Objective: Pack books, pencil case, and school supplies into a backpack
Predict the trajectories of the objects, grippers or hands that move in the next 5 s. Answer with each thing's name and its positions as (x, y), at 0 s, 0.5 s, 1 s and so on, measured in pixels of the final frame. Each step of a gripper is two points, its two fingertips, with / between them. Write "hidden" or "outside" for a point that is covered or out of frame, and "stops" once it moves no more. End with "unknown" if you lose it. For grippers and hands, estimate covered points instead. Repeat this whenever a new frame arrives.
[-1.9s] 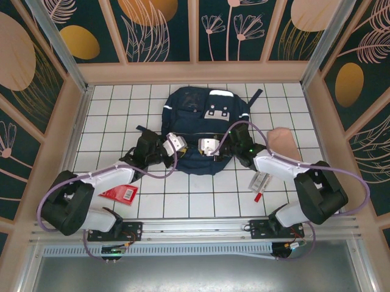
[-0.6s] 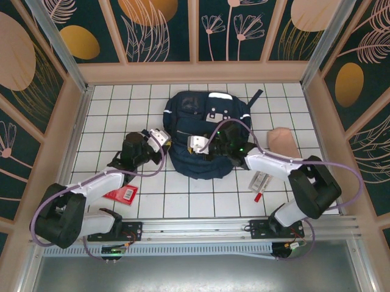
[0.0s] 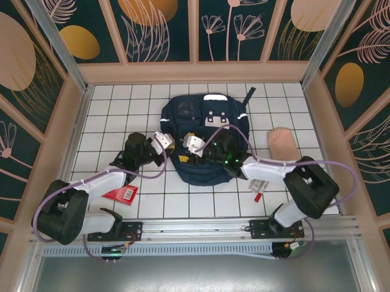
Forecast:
navy blue backpack: (205, 137) (205, 138) (201, 136) (197, 133) stops
red booklet: (116, 191) (116, 191) (116, 191) (116, 191) (116, 190) (116, 188) (118, 182) (125, 171) (130, 165) stops
left gripper: (174, 145)/(173, 148) (173, 137)/(172, 140) (167, 129)/(167, 133) (143, 138)/(135, 148) (117, 158)/(100, 177) (114, 165)/(98, 186) (114, 168)/(98, 190) (116, 164)/(101, 187) (117, 163)/(104, 184) (116, 165)/(104, 184) (115, 168)/(104, 184)
right gripper: (180, 159)/(190, 134) (186, 154)/(190, 144) (189, 148)/(190, 144) (176, 151)/(181, 141) (153, 168)/(161, 149) (136, 186)/(141, 168) (129, 191)/(132, 175) (134, 178)/(138, 167) (137, 169)/(141, 161) (137, 169)/(140, 160) (137, 168)/(139, 158)

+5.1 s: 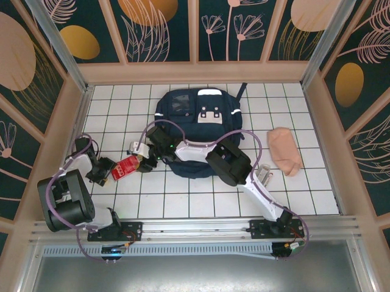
red booklet: (129, 166) (129, 168) (129, 169) (131, 164) (134, 165) (144, 157) (144, 157) (141, 162) (135, 165) stops
left gripper: (115, 169)/(104, 184) (115, 168)/(106, 182) (115, 168)/(107, 180) (118, 163)/(112, 173) (122, 159)/(118, 167) (127, 156)/(122, 164) (127, 156)/(122, 164) (126, 157)/(121, 166) (128, 156)/(115, 170) (129, 161)/(120, 170) (128, 158)/(124, 163)
right gripper: (137, 168)/(138, 158) (140, 174)/(142, 160) (143, 181)/(145, 163) (140, 179)/(143, 161) (145, 179)/(147, 162) (145, 179)/(151, 159) (145, 167)/(148, 153) (144, 172)/(147, 158) (139, 174)/(145, 162) (140, 175)/(147, 164) (144, 169)/(152, 156)

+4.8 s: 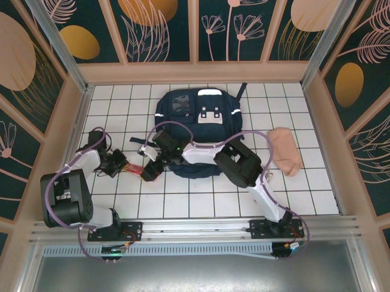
red booklet: (138, 170) (135, 164) (137, 151) (136, 156) (199, 127) (258, 118) (259, 122) (253, 125) (244, 131) (230, 134) (218, 129)
left gripper: (129, 164)/(125, 169) (126, 150)/(123, 154) (126, 141)/(124, 146) (127, 142)/(122, 151) (154, 129)/(151, 136) (199, 155)/(196, 162) (198, 152)/(196, 157) (198, 149)/(197, 154) (202, 131)/(200, 135) (204, 116)/(201, 120) (206, 105)/(204, 109)
right gripper: (141, 176)/(148, 165) (147, 158)/(158, 142) (131, 174)/(140, 156) (140, 169)/(141, 160) (199, 142)/(202, 134) (250, 132)/(253, 127) (251, 135)/(254, 130) (247, 137)/(250, 132) (239, 140)/(242, 135) (224, 140)/(227, 135) (211, 135)/(214, 130)

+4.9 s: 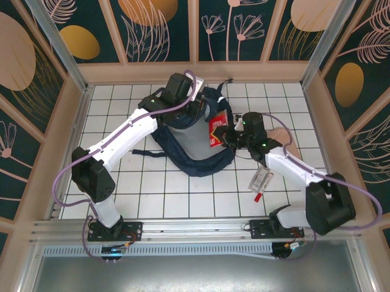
navy blue backpack: (195, 130) (197, 130) (199, 129) (200, 127) (200, 131) (197, 129) (195, 127) (193, 126) (191, 125) (186, 124) (186, 124)
red booklet: (218, 129) hidden hidden hidden hidden hidden hidden hidden (191, 123) hidden hidden
left gripper: (205, 106)/(203, 110) (209, 102)/(208, 107) (212, 99)/(211, 103) (208, 96)/(207, 101) (205, 100)/(204, 105) (204, 101)/(203, 106) (203, 101)/(202, 106) (198, 99)/(198, 104) (193, 99)/(193, 104) (190, 99)/(190, 103) (189, 97)/(189, 102)
right gripper: (212, 135)/(215, 130) (206, 135)/(208, 130) (199, 135)/(200, 129) (193, 135)/(195, 129) (195, 133)/(197, 127) (191, 135)/(193, 129) (188, 138)/(190, 132) (189, 134)/(191, 128) (190, 130)/(192, 124) (180, 135)/(182, 128) (179, 133)/(182, 126)

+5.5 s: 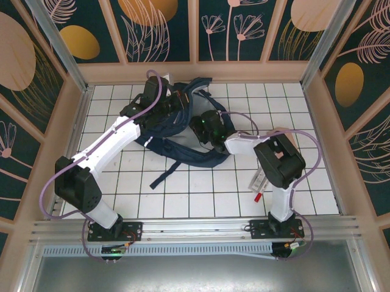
navy blue backpack: (186, 124) (187, 125) (187, 126) (186, 128) (186, 128) (184, 129) (182, 128) stops
pink pencil case: (284, 151) (284, 151) (283, 151) (280, 151) (271, 146) (232, 124) (209, 121) (190, 123) (171, 125) hidden hidden
left gripper: (188, 97)/(188, 102) (188, 106)/(188, 110) (189, 112)/(188, 117) (188, 111)/(187, 116) (186, 110)/(185, 115) (182, 105)/(182, 110) (181, 102)/(181, 107) (181, 101)/(181, 105) (181, 99)/(180, 103) (182, 100)/(182, 105) (184, 102)/(183, 107)
right gripper: (190, 126)/(193, 119) (236, 136)/(243, 129) (270, 146)/(282, 140) (259, 149)/(275, 147) (256, 143)/(263, 141) (229, 122)/(232, 118) (211, 121)/(214, 114) (196, 124)/(200, 114) (182, 127)/(186, 114) (194, 133)/(192, 120) (206, 138)/(198, 127)

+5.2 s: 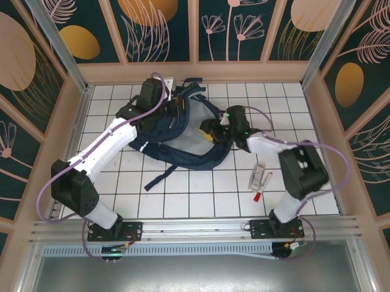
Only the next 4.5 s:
navy blue backpack: (180, 128) (179, 128) (177, 128) (175, 128) (172, 129) (172, 129) (173, 128) (174, 128) (174, 128) (176, 124)
left gripper: (184, 103)/(183, 108) (175, 104)/(175, 109) (166, 105)/(166, 111) (163, 117)/(162, 124) (168, 139)/(166, 149) (172, 151)/(168, 160) (169, 155)/(167, 160) (168, 151)/(166, 154) (167, 148)/(165, 152) (159, 138)/(157, 142)
right gripper: (211, 141)/(200, 129) (203, 145)/(196, 136) (194, 150)/(192, 143) (194, 143)/(195, 136) (200, 130)/(201, 124) (189, 150)/(189, 145) (185, 153)/(184, 147) (185, 148)/(184, 143) (191, 145)/(191, 141) (202, 147)/(201, 143)

